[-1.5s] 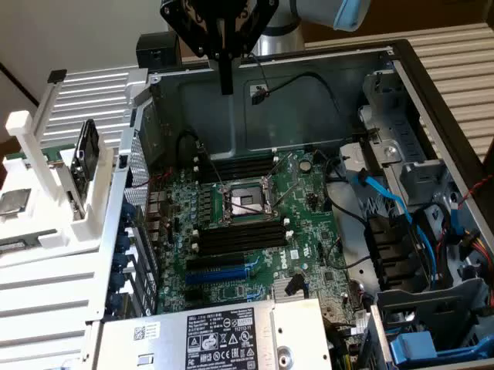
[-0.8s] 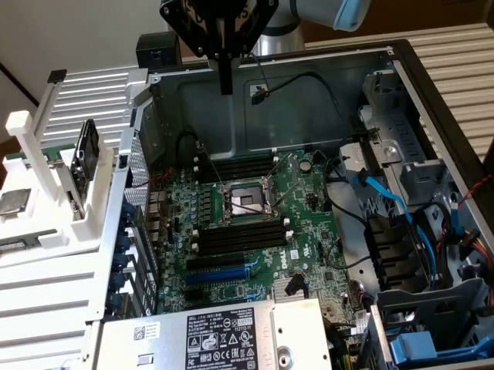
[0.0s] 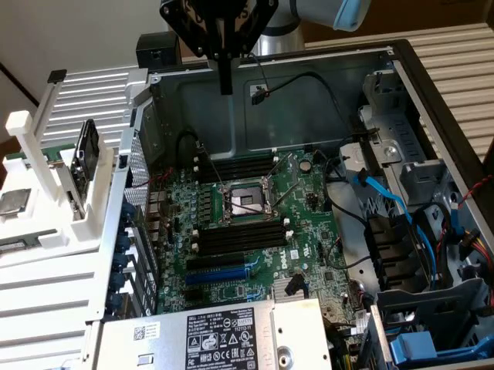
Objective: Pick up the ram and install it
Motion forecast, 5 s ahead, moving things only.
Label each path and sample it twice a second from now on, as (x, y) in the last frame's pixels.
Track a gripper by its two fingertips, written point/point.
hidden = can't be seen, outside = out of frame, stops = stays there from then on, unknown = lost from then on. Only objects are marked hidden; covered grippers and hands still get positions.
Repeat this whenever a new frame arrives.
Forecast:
black robot gripper: (224, 93)/(229, 92) (208, 95)/(214, 95) (192, 98)/(198, 97) (175, 100)/(182, 99) (157, 102)/(163, 101) (138, 104)/(144, 103) (118, 106)/(124, 106) (97, 109)/(104, 108) (77, 111)/(83, 110) (57, 114)/(63, 113) (37, 116)/(44, 115)

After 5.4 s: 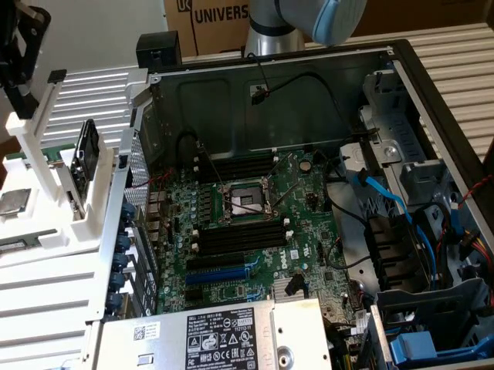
black robot gripper: (22, 118)/(29, 117) (10, 119)/(16, 119) outside outside outside outside outside outside outside outside outside

